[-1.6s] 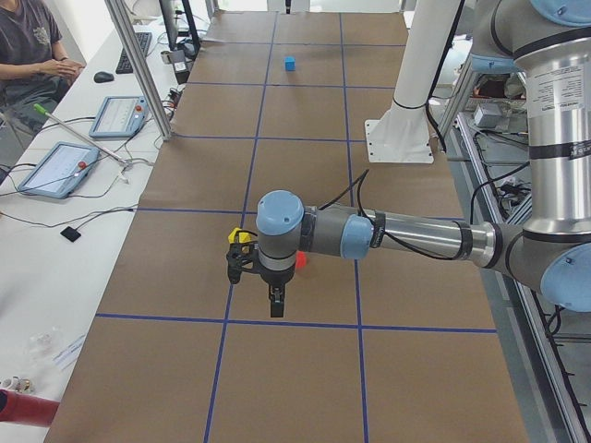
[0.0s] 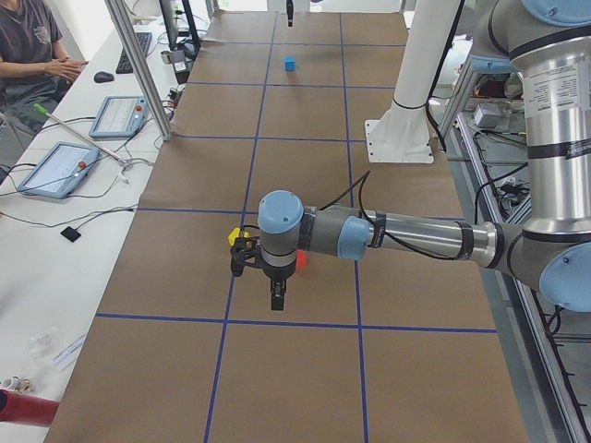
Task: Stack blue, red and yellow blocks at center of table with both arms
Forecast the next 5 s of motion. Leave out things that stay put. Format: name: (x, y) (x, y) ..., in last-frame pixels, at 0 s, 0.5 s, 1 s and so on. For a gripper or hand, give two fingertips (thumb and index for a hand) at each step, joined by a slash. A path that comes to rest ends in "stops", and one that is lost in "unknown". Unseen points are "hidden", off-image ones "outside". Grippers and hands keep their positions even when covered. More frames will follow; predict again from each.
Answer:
blue block: (290, 64) (290, 64) (290, 64) (290, 64) (289, 64) (288, 65) (287, 65) (283, 88) (279, 112) (279, 126) (280, 132)
robot's left gripper: (277, 305)/(280, 273) (278, 304)/(280, 272) (278, 304)/(280, 272) (277, 303)/(280, 272) (277, 303)/(280, 271) (277, 303)/(280, 271) (278, 299)/(281, 267) (276, 294)/(280, 263) stops
robot's right gripper: (290, 33)/(290, 26) (289, 49)/(290, 42) (287, 62)/(287, 54) (288, 65)/(288, 57) (289, 66)/(288, 57) (290, 68)/(289, 62) (288, 68)/(288, 63) (281, 91)/(282, 86) (278, 119)/(280, 114) (277, 131)/(280, 125) (279, 136)/(282, 130)

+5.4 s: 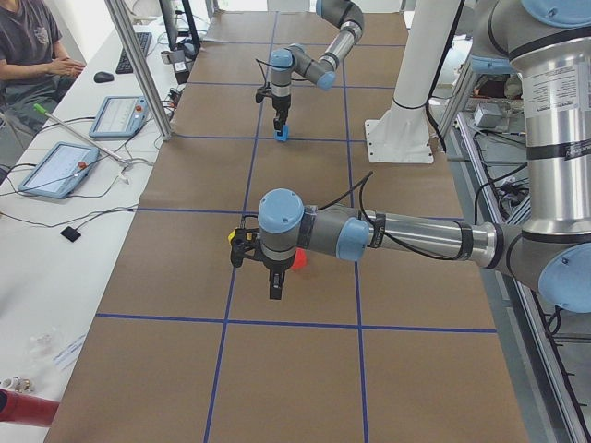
red block: (296, 258) (296, 258) (296, 258) (296, 258) (296, 258) (296, 258) (296, 258) (297, 249) (297, 240) (294, 216) (287, 180)
hand on the left: (69, 58)/(84, 66) (69, 60)/(82, 67) (68, 64)/(75, 72) (67, 68)/(73, 76) stops
hand on the right: (73, 59)/(85, 65) (72, 60)/(83, 65) (68, 61)/(75, 69) (69, 64)/(70, 72) stops
robot's left gripper: (275, 293)/(279, 262) (275, 293)/(279, 261) (275, 291)/(278, 260) (271, 277)/(280, 251) (286, 266)/(286, 242) (292, 257)/(284, 235) (292, 267)/(285, 245) (298, 268)/(292, 246) (302, 261)/(298, 246) (296, 218)/(293, 205) (285, 161)/(285, 151)
robot's right gripper: (280, 137)/(283, 131) (281, 138)/(283, 132) (280, 139)/(283, 129) (278, 128)/(281, 118) (280, 116)/(282, 107) (280, 114)/(283, 105) (280, 114)/(282, 105) (280, 114)/(283, 105) (280, 113)/(283, 104) (281, 107)/(284, 98) (282, 86)/(284, 77)

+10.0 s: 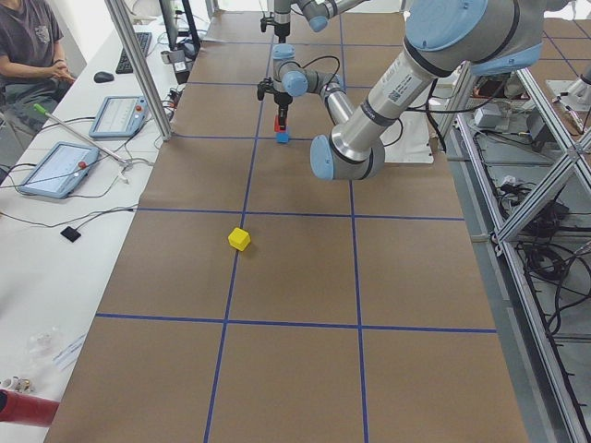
robot's left gripper: (282, 131)/(284, 123) (282, 131)/(284, 123) (282, 131)/(284, 122) (283, 124)/(285, 111) (278, 132)/(282, 117) (238, 190)/(251, 174) (220, 235)/(237, 219) (223, 244)/(241, 227) (225, 246)/(241, 229) (229, 245)/(244, 228) (236, 246)/(251, 229)

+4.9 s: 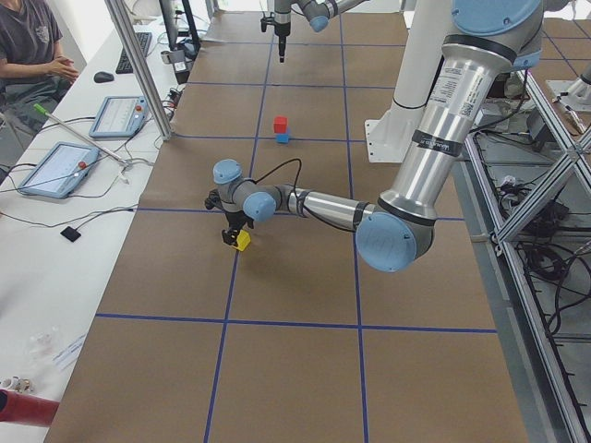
yellow block: (240, 240) (247, 204) (255, 168) (263, 148) (271, 133) (279, 119) (282, 113) stops
robot's left gripper: (236, 246)/(251, 229) (242, 230)/(250, 220) (252, 175)/(256, 163) (269, 136)/(271, 127) (278, 120)/(280, 111) stops

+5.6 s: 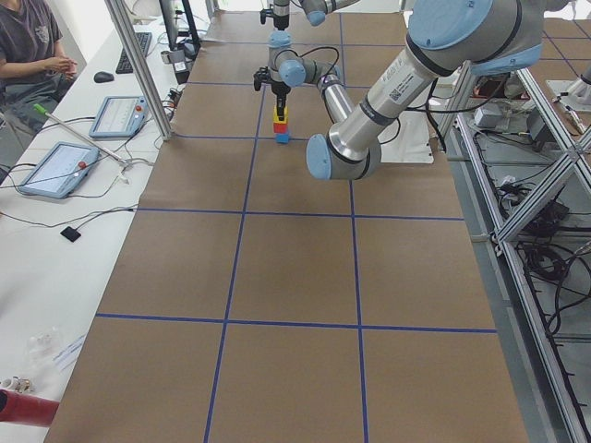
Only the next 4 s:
robot's left gripper: (281, 121)/(282, 113) (281, 121)/(282, 113) (281, 122)/(283, 110) (280, 121)/(283, 106) (282, 156)/(289, 139) (268, 216)/(282, 196) (252, 268)/(267, 245) (254, 286)/(266, 260) (252, 290)/(264, 263)
robot's right gripper: (281, 55)/(281, 46) (281, 55)/(281, 46) (281, 56)/(281, 46) (281, 56)/(281, 47) (280, 55)/(281, 46) (283, 52)/(282, 44) (286, 32)/(285, 27) (289, 24)/(286, 19) (285, 28)/(284, 21)

